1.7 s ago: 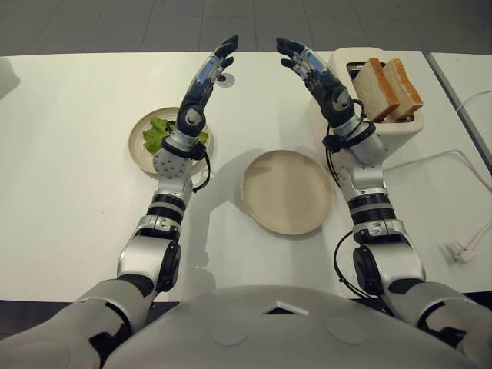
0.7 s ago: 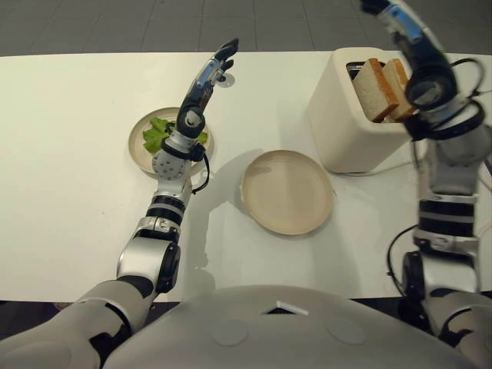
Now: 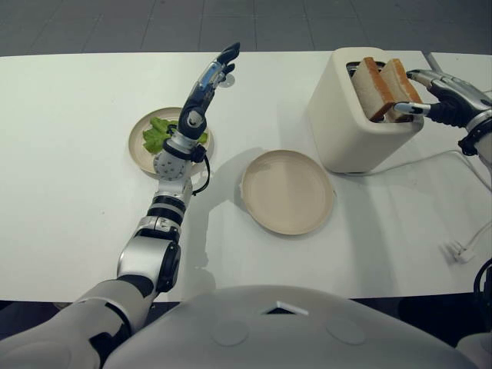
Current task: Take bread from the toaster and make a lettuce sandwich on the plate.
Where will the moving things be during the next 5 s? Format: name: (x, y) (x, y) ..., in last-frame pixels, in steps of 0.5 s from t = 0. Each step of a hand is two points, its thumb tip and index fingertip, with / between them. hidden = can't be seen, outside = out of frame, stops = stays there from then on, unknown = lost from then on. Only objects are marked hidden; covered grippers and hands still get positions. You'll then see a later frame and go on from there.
white bread slice: (400, 92) (403, 93) (402, 93) (401, 84) (408, 50) (359, 86) (271, 178) (245, 198) stops
green lettuce leaf: (171, 136) (171, 136) (171, 136) (171, 136) (173, 138) (170, 138) (165, 135) (183, 136) (243, 189) (225, 192) (208, 195)
beige round plate: (288, 192) (288, 192) (288, 192) (288, 192) (288, 192) (281, 189) (270, 183) (248, 198) stops
left robot hand: (194, 114)/(238, 44) (195, 114)/(239, 45) (193, 113)/(238, 44) (191, 112)/(238, 43) (200, 121)/(217, 63) (190, 134)/(188, 95) (165, 146)/(164, 128) (175, 133)/(181, 118) (227, 182)/(245, 171) (224, 162)/(239, 134) (221, 142)/(233, 97)
right robot hand: (395, 107)/(407, 75) (410, 87)/(420, 52) (410, 96)/(417, 59) (406, 94)/(414, 66) (444, 39)/(451, 23) (396, 67)/(400, 55) (279, 160)/(280, 147) (291, 140)/(259, 114) (357, 90)/(294, 47) (379, 88)/(322, 33) (401, 85)/(350, 18)

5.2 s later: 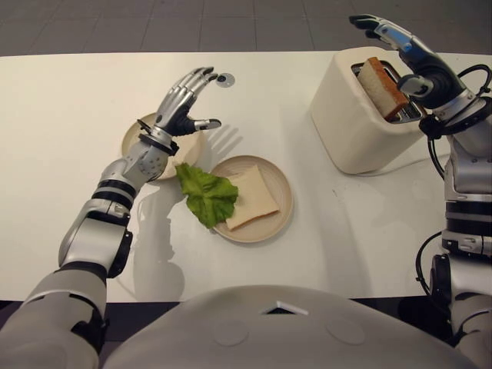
white bread slice: (381, 91) (381, 91) (381, 91) (381, 91) (381, 91) (381, 91) (372, 97) (348, 113) (325, 129) (277, 166) (240, 192)
green lettuce leaf: (208, 195) (206, 195) (204, 192) (216, 185) (237, 186) (244, 193) stops
left robot hand: (220, 124)/(216, 75) (219, 166)/(223, 140) (219, 187)/(228, 175) (228, 187)/(237, 175) (243, 204)/(253, 193) (242, 214)/(265, 194) (217, 199)/(261, 151) (175, 168)/(222, 95) (132, 137)/(183, 39) (75, 127)/(128, 34) (176, 211)/(260, 167)
right robot hand: (401, 85)/(350, 18) (403, 85)/(350, 19) (404, 87)/(350, 21) (403, 89)/(349, 24) (400, 91)/(348, 26) (405, 79)/(381, 21) (406, 70)/(416, 21) (376, 89)/(382, 50) (346, 109)/(348, 79) (289, 146)/(286, 125) (245, 173)/(241, 152)

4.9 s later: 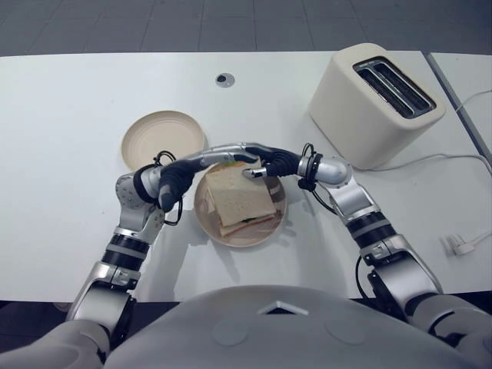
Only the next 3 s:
white bread slice: (242, 204) (244, 202) (245, 197) (247, 192) (248, 172) (249, 141) (249, 141)
white bread slice: (240, 193) (242, 190) (244, 182) (246, 176) (248, 156) (250, 127) (250, 127)
green lettuce leaf: (244, 192) (245, 191) (245, 184) (245, 178) (246, 159) (248, 130) (248, 130)
beige round plate: (241, 202) (241, 202) (244, 197) (247, 192) (247, 171) (248, 138) (248, 138)
left robot hand: (165, 209)/(257, 160) (220, 219)/(271, 196) (203, 235)/(235, 221) (191, 246)/(207, 241) (208, 215)/(219, 208) (178, 141)/(200, 98) (108, 92)/(155, 0)
right robot hand: (244, 173)/(239, 151) (248, 173)/(248, 158) (285, 182)/(276, 172) (319, 208)/(304, 203) (312, 222)/(301, 218) (336, 111)/(312, 89) (416, 42)/(367, 0)

